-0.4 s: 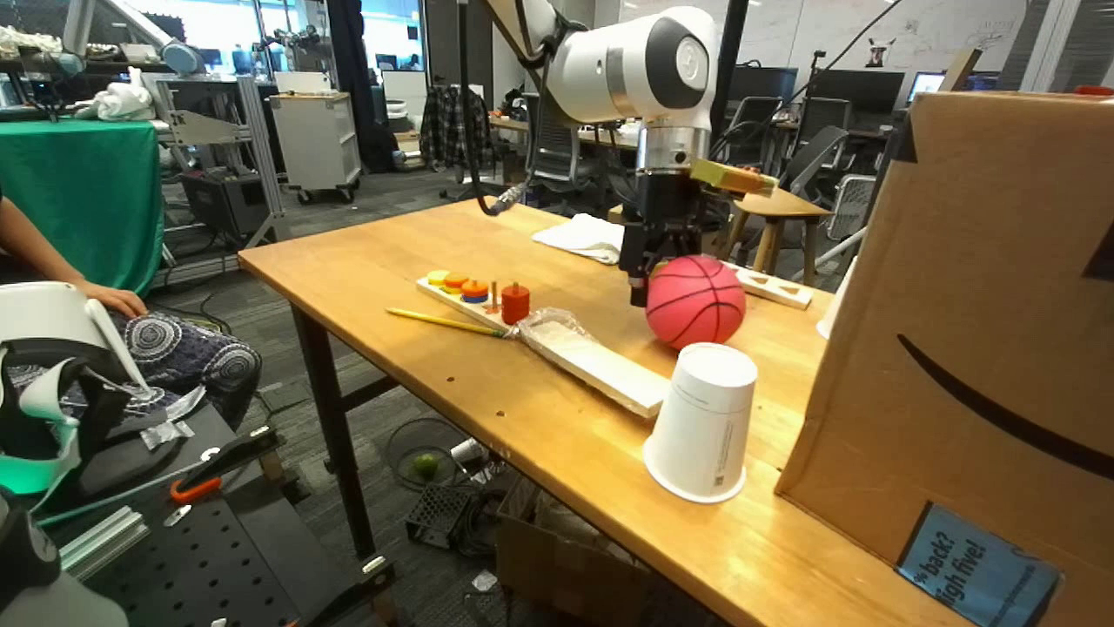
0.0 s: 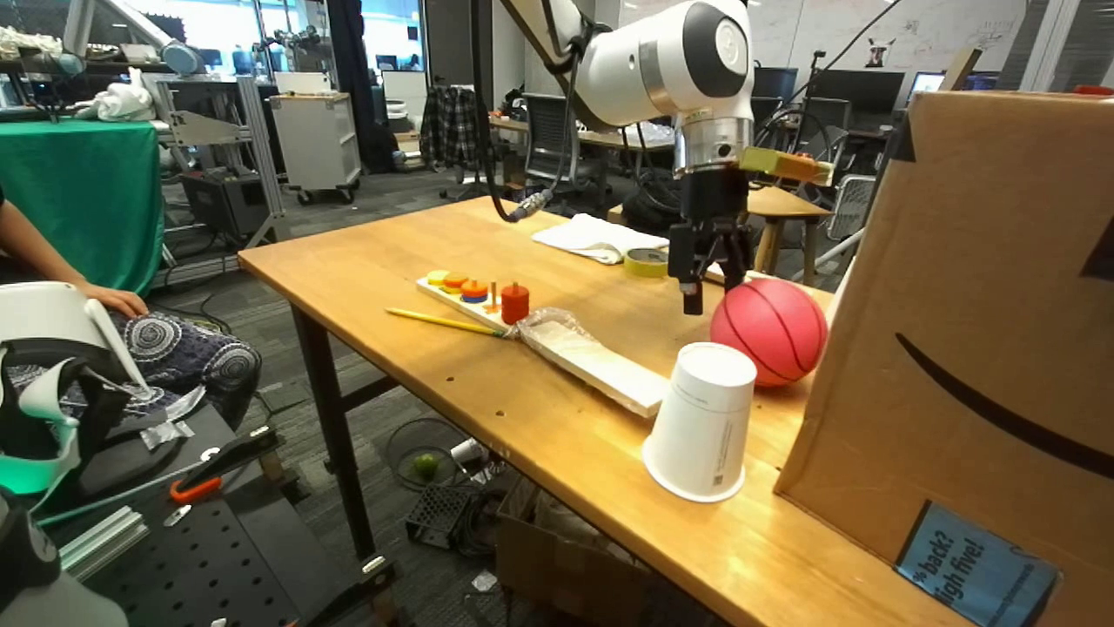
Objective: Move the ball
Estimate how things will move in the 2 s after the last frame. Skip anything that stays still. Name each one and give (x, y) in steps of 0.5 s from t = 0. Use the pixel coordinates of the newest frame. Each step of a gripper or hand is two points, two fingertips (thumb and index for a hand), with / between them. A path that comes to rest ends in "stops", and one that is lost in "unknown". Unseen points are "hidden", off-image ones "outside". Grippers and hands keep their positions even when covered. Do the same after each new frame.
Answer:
small pink basketball: (768, 333) (783, 348) stops
human hand on the right: (118, 308)/(137, 317) (118, 308)/(138, 317) (120, 308)/(139, 317) (121, 325)/(140, 335) (122, 340)/(141, 350)
gripper: (732, 308)/(696, 316) (769, 313)/(730, 323) (783, 300)/(742, 311) (787, 292)/(744, 303) (787, 292)/(744, 303)

